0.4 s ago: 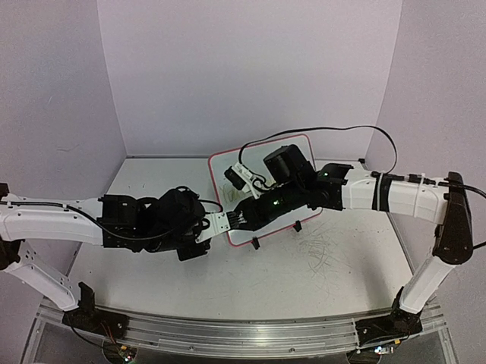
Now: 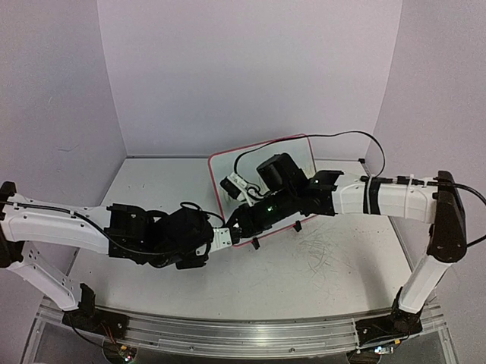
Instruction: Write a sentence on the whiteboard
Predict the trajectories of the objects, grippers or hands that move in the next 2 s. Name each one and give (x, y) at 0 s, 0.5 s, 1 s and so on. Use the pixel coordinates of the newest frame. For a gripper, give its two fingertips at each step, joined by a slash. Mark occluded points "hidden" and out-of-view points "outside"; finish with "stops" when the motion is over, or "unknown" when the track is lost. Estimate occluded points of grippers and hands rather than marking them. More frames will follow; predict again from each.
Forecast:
yellow marker: (236, 227) (345, 170) (357, 212) (356, 239) (352, 245)
robot's left gripper: (206, 237)/(206, 241) (185, 173)/(208, 191) (201, 185)/(224, 201) (199, 160)/(225, 174) (162, 110)/(198, 117)
robot's right gripper: (221, 236)/(222, 236) (338, 173)/(340, 173) (360, 218)/(362, 219) (358, 224)/(365, 229) (401, 130)/(422, 143)

